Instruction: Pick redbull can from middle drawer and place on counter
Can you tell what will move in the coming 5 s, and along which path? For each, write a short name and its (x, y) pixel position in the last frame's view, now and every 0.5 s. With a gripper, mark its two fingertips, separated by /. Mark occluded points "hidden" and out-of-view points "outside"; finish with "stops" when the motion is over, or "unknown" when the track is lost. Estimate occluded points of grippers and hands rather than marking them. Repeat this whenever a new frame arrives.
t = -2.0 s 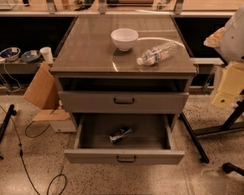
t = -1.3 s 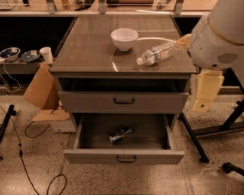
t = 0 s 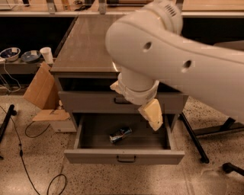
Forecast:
robot gripper: (111, 87)/(156, 130) (104, 93)/(151, 129) (98, 90)/(145, 123) (88, 94)/(133, 121) (84, 101)/(127, 125) (84, 106)/(124, 126) (86, 112)/(124, 129) (88, 116)/(124, 132) (91, 117)/(127, 133) (95, 120)/(129, 136) (96, 123)/(129, 137)

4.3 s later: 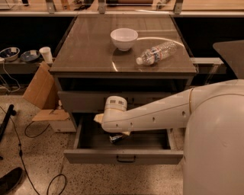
robot gripper: (94, 119)/(129, 135) (96, 122)/(129, 137) (97, 125)/(130, 138) (98, 128)/(130, 140) (100, 132)/(130, 144) (100, 132)/(130, 144) (101, 132)/(126, 143) (105, 132)/(122, 141) (98, 133)/(125, 142) (97, 131)/(127, 143) (98, 129)/(128, 144)

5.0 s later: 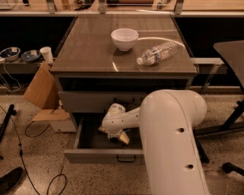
redbull can: (119, 133) hidden hidden hidden hidden hidden hidden hidden hidden (136, 123) (131, 115)
robot gripper: (98, 129)/(128, 144) (103, 130)/(125, 144) (108, 131)/(123, 143) (111, 132)/(121, 143) (111, 133)/(121, 143) (112, 133)/(122, 143) (114, 131)/(124, 141) (117, 129)/(127, 141) (120, 129)/(132, 144) (124, 125)/(137, 138) (120, 116)/(133, 127)

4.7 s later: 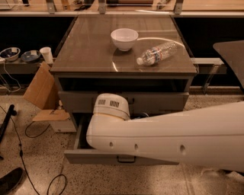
redbull can: (136, 123) (128, 111) (121, 98) (114, 86) (110, 77) (106, 68) (99, 59) (91, 51) hidden (85, 54) (87, 55)
robot gripper: (125, 123)/(138, 136) (117, 112)/(131, 123) (109, 101)/(124, 110) (103, 90)/(117, 99) (100, 81)/(114, 89) (96, 73)/(110, 80) (91, 65)/(104, 71) (83, 57)/(98, 61) (78, 55)/(93, 56) (77, 60)/(95, 58) (78, 63)/(97, 59)

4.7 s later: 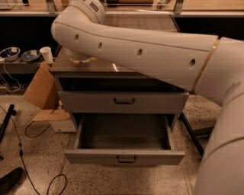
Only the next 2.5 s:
redbull can: (85, 54) (88, 55) (90, 56) (91, 57) (90, 58) (90, 60)
robot gripper: (76, 62)/(95, 59) (79, 63)/(98, 59) (82, 64)/(100, 60) (83, 66)/(101, 61) (80, 67)/(99, 63) (69, 66)/(110, 59)

